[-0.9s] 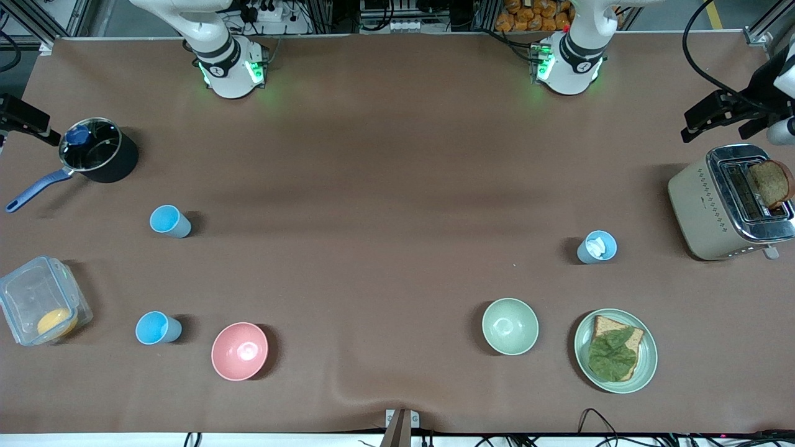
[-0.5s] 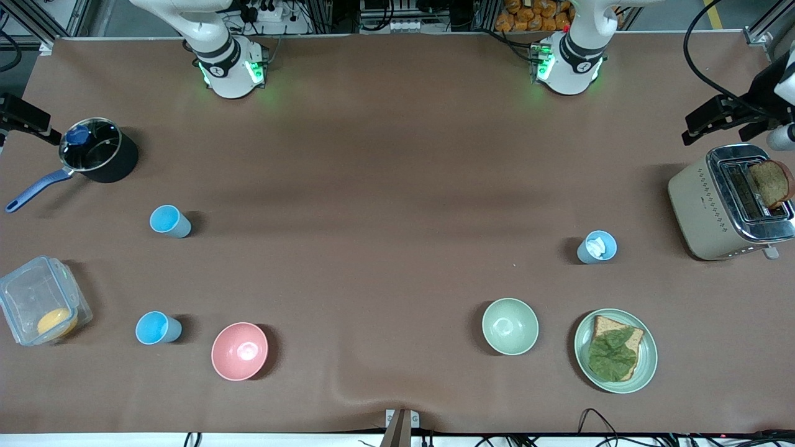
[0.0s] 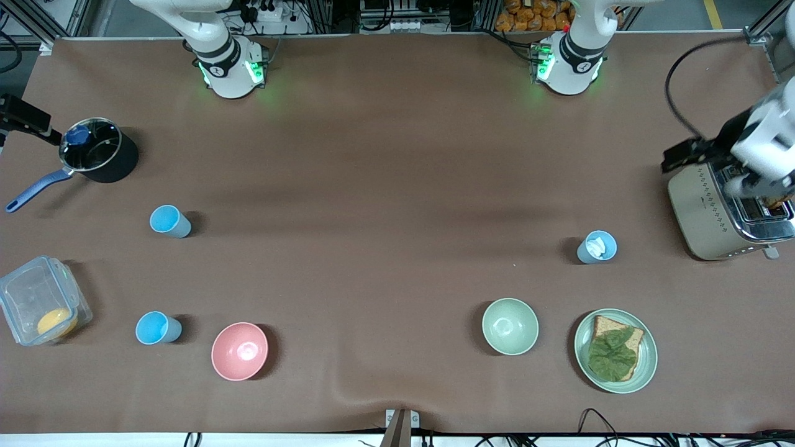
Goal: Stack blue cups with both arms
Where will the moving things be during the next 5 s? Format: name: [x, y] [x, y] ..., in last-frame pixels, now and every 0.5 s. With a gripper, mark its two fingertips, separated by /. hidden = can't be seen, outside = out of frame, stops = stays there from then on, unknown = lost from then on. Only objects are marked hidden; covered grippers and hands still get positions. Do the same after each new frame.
blue cup: [170, 221] [170, 221] [170, 221] [171, 221] [172, 222] [172, 223] [162, 221] [167, 226] [202, 223] [258, 211] [334, 193]
pale blue cup with white contents: [596, 247] [596, 247] [596, 247] [596, 247] [562, 247] [523, 246] [440, 222] [390, 206] stops
robot's left gripper: [665, 170]/[713, 167] [627, 213]/[666, 210] [611, 233]/[646, 229] [598, 245]/[625, 242] [600, 247]/[603, 247] [535, 246]/[536, 245] [450, 219]/[451, 219] [399, 200]/[400, 199] [387, 206]/[400, 197] [423, 217]/[451, 196] [516, 219]/[552, 198]
robot's right gripper: [6, 142]/[59, 141] [52, 187]/[97, 187] [106, 217]/[141, 219] [133, 214]/[164, 217] [145, 221]/[171, 224] [160, 223]/[162, 224] [151, 222]/[152, 222] [156, 227]/[157, 227] [178, 228]/[180, 228] [240, 216]/[241, 216] [346, 190]/[348, 190]

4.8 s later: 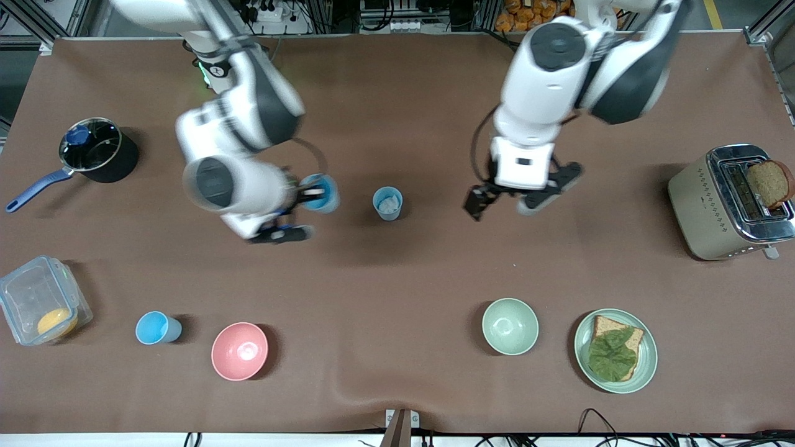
blue cup: [319, 194] [355, 192] [386, 192] stops
robot's left gripper: [476, 217]/[509, 195] [567, 215]/[608, 197] [593, 206]/[636, 190] [599, 194]/[644, 179] [614, 167]/[662, 152] [628, 152]/[679, 136] [644, 146]/[695, 133] [653, 150]/[707, 143] [657, 160]/[708, 153] [674, 161]/[727, 157] [675, 161]/[727, 157]
robot's right gripper: [307, 197]/[308, 197] [366, 193]/[367, 193] [372, 194]/[374, 193] [370, 195]/[381, 195] [318, 210]/[355, 209] [191, 236]/[231, 238] [77, 192]/[122, 190] [25, 158]/[77, 156] stops

